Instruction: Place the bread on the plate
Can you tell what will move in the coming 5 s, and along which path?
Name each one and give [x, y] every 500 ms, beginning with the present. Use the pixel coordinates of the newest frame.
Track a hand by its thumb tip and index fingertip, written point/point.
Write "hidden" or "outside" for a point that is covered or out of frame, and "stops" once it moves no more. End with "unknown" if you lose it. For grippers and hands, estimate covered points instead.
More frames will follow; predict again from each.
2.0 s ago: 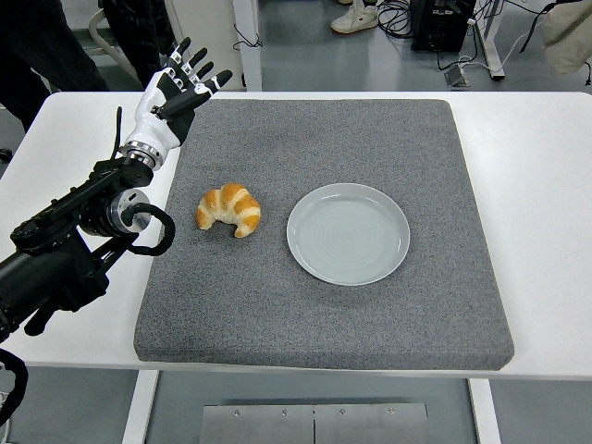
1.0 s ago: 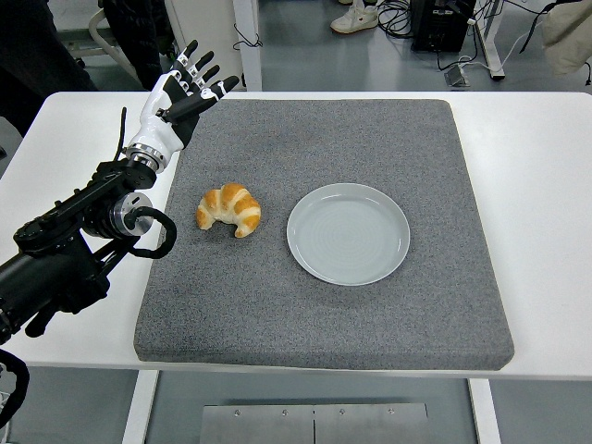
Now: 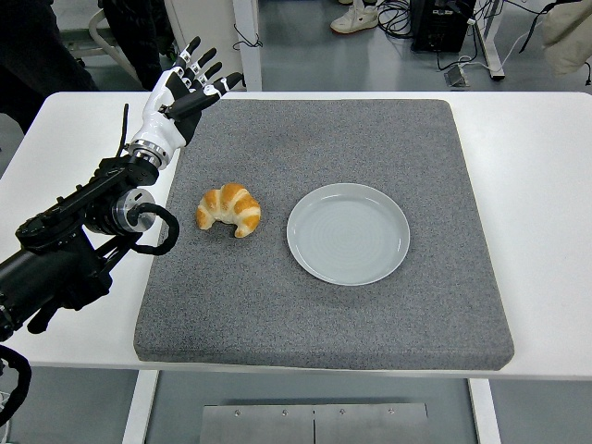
white and black robot hand: [241, 75]/[199, 38] [240, 72]/[198, 34] [242, 71]/[206, 22] [245, 106]/[235, 25] [219, 174]/[245, 92] [206, 216]/[248, 137] [213, 225]/[252, 153] [228, 235]/[265, 165] [236, 232]/[271, 167] [237, 228]/[269, 177] [237, 223]/[261, 190]

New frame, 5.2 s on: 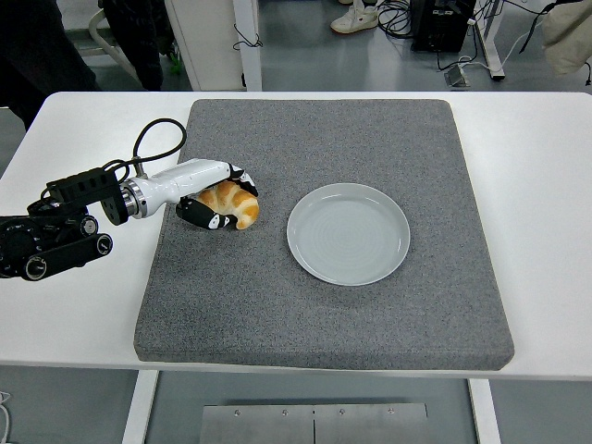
croissant bread: [227, 203] [211, 148] [231, 75] [305, 97] [337, 189] [330, 218] [336, 226] [341, 230] stops
white and black robot hand: [237, 220]/[257, 195] [222, 165]/[241, 138] [242, 94]/[264, 65] [312, 117]/[342, 90] [342, 206]/[375, 186] [335, 233]/[365, 214] [341, 240]/[371, 222] [347, 244]/[375, 225] [347, 245]/[374, 224] [348, 246]/[378, 218] [349, 247]/[385, 198]

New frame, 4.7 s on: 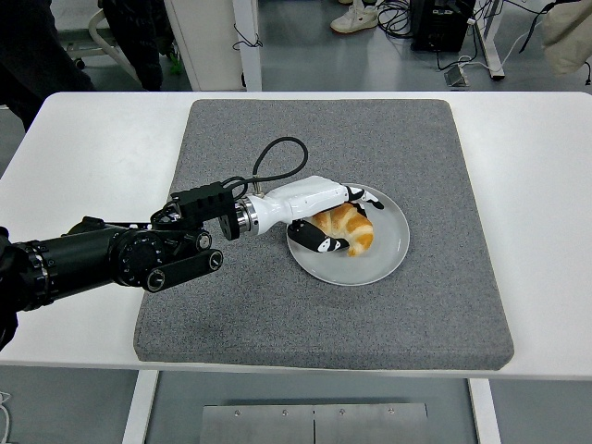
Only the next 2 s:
white and black robot hand: [349, 244]/[383, 207] [349, 249]/[387, 190] [366, 211]/[392, 138] [345, 122]/[335, 50] [294, 52]/[250, 6]

